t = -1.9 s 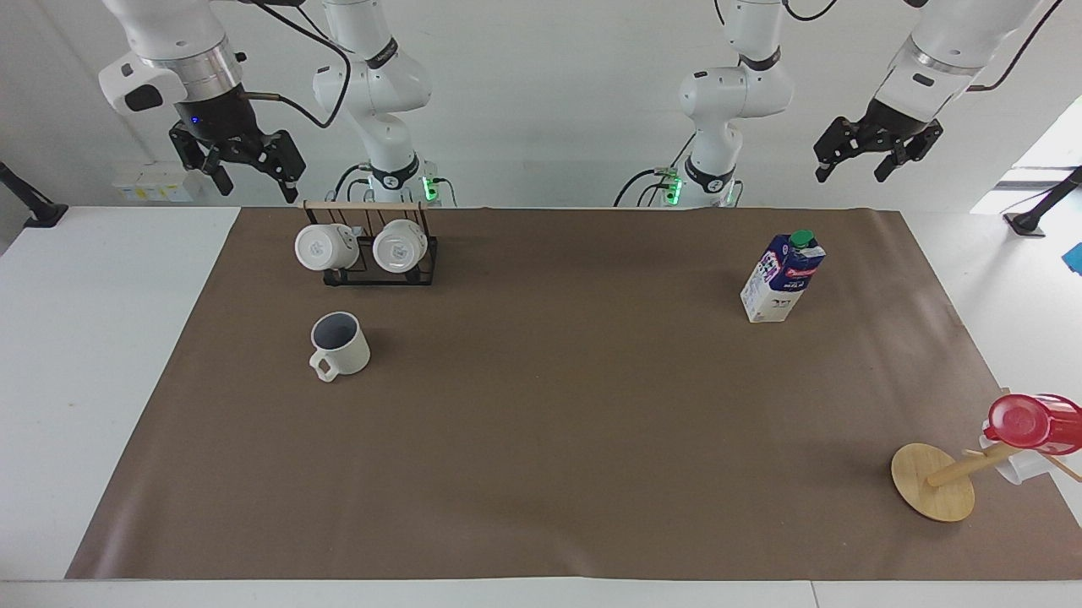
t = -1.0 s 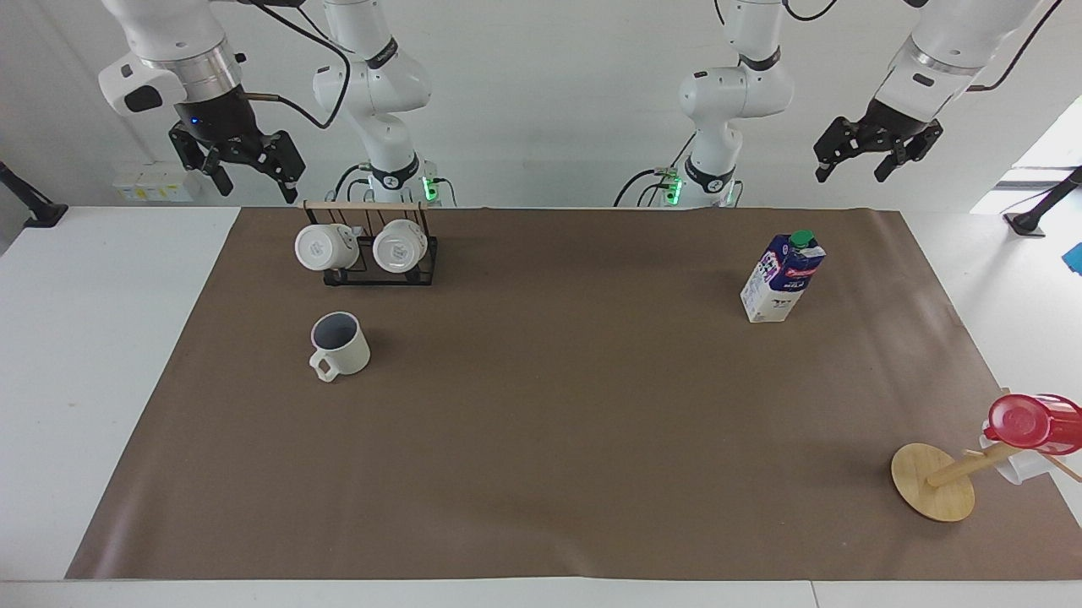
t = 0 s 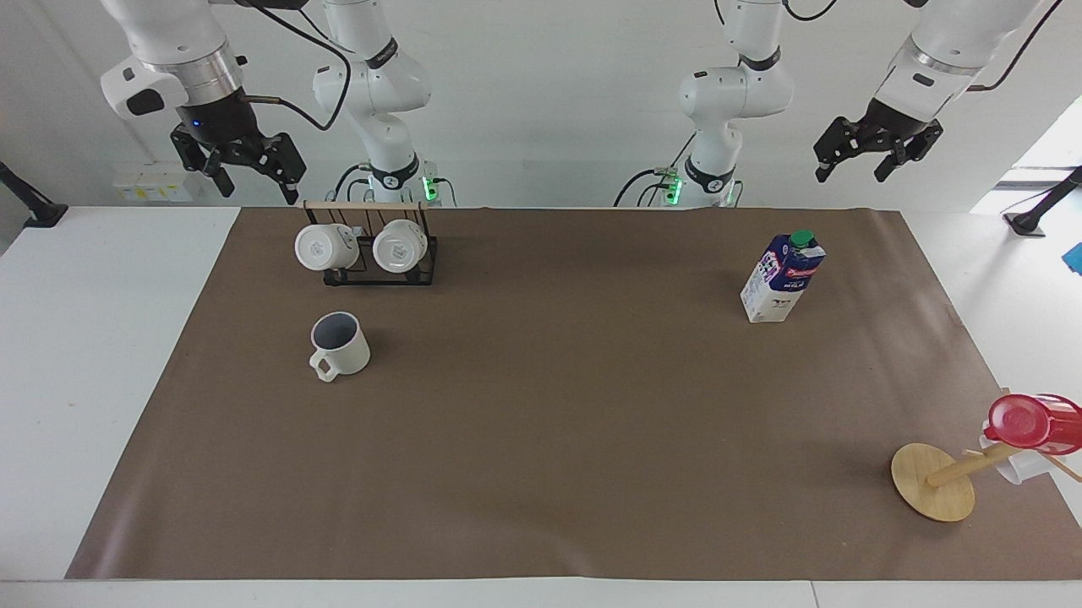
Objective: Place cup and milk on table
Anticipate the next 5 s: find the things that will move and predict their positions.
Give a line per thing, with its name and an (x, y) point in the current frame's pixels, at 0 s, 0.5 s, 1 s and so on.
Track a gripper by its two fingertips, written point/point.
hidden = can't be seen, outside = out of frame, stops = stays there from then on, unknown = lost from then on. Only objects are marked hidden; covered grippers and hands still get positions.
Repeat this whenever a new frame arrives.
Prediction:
white mug with dark interior: (340, 345) (340, 345) (340, 345) (340, 345) (340, 345) (340, 345) (340, 345) (340, 346) (344, 357) (366, 361) (425, 343)
left gripper: (227, 194)/(291, 203) (227, 194)/(291, 203) (228, 196)/(292, 204) (246, 223)/(307, 230) (301, 280)/(359, 284) (326, 319)/(381, 321) (338, 339)/(390, 344) (354, 345)/(380, 351) (358, 354)/(372, 359) (378, 357)/(388, 363) (438, 342)/(446, 349)

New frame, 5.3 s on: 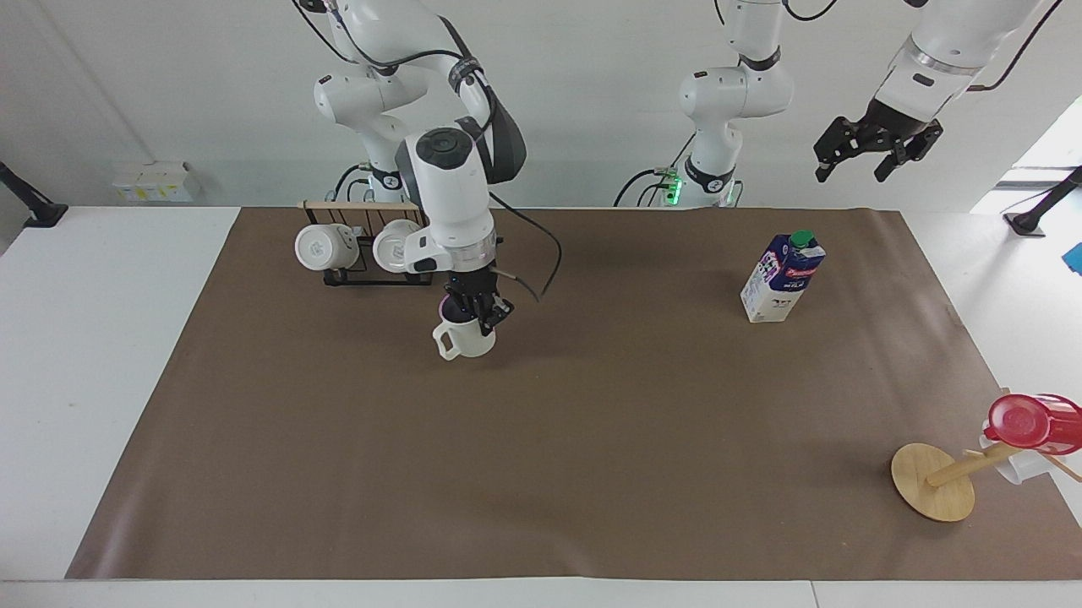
white mug with dark interior: (465, 328) (525, 311) (555, 307) (551, 311) stops
left gripper: (478, 328)/(485, 334) (537, 313)/(544, 320) (567, 312)/(574, 319) (563, 316)/(570, 323) (561, 320)/(567, 327) (557, 320)/(568, 328) (540, 311)/(578, 325) (510, 277)/(558, 293) (437, 263)/(490, 279) (358, 254)/(414, 269) (300, 250)/(356, 263)
right gripper: (822, 181)/(881, 181) (822, 181)/(881, 181) (822, 181)/(881, 181) (819, 183)/(878, 183) (806, 195)/(863, 195) (790, 213)/(844, 213) (784, 224)/(836, 225) (781, 237)/(833, 239) (779, 248)/(830, 250) stops

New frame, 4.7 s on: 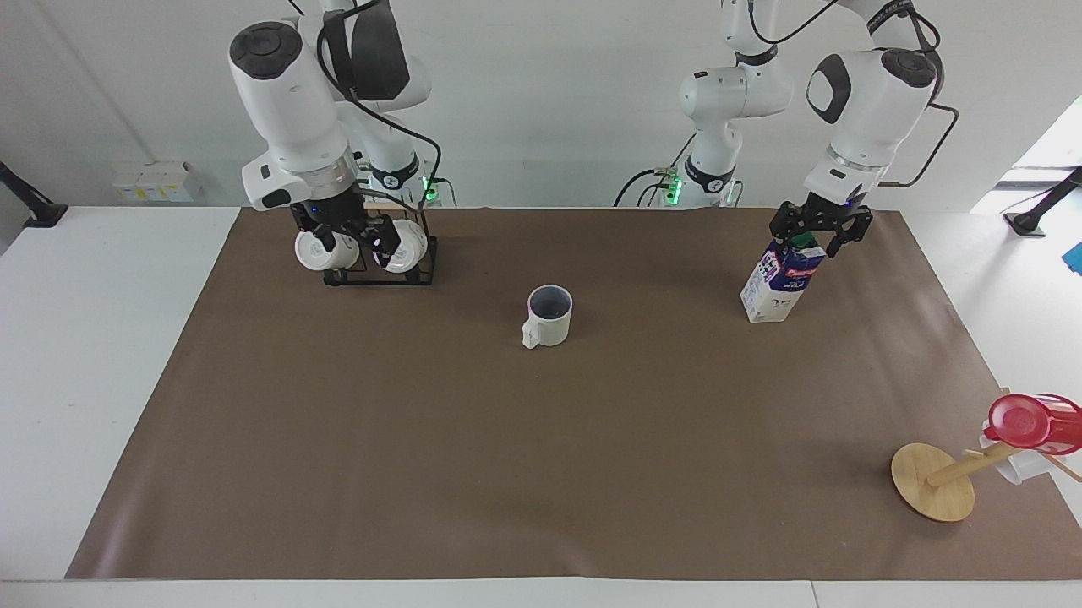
blue and white milk carton: (781, 279) (781, 279) (781, 279) (781, 278) (769, 271) (725, 276) (662, 287) (639, 294) (625, 296) (617, 296) (612, 296)
left gripper: (328, 250)/(384, 265) (277, 250)/(334, 261) (234, 243)/(293, 251) (209, 217)/(273, 224) (202, 194)/(268, 201) (213, 196)/(279, 201) stops
right gripper: (779, 253)/(830, 257) (783, 252)/(822, 256) (787, 252)/(814, 255) (789, 251)/(809, 254) (777, 242)/(798, 245) (730, 243)/(750, 246) (662, 255)/(684, 259) (637, 263)/(659, 266) (623, 266)/(645, 270) (612, 270)/(638, 272) (600, 272)/(648, 269)

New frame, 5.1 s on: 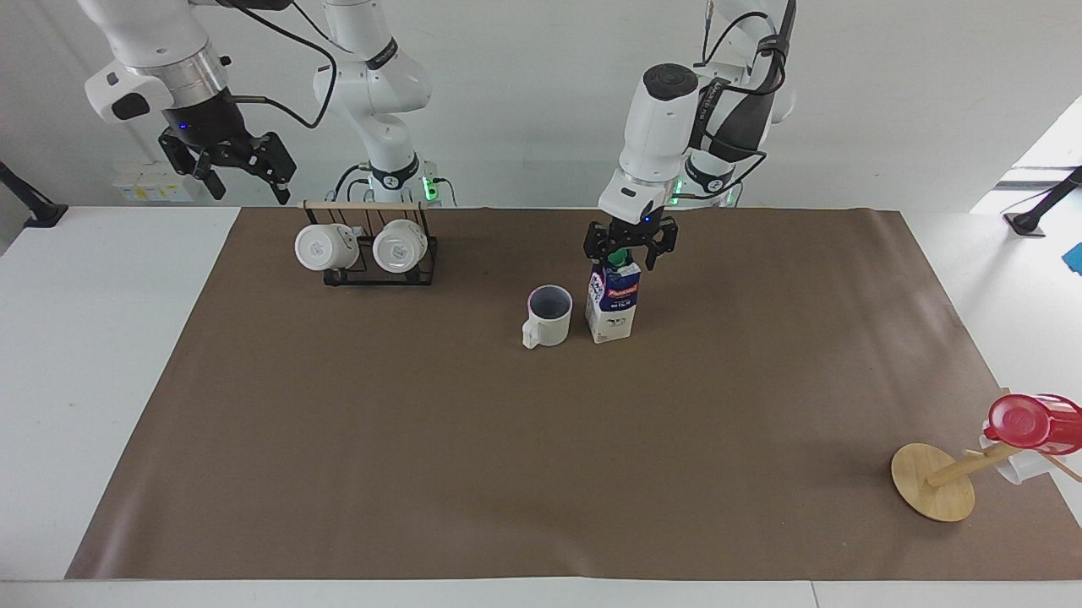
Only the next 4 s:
right gripper: (598, 272)/(649, 269) (611, 249)/(664, 243) (676, 227)/(734, 222) (762, 219)/(821, 212) (794, 211)/(854, 206) (802, 204)/(864, 200) (805, 203)/(866, 199) stops

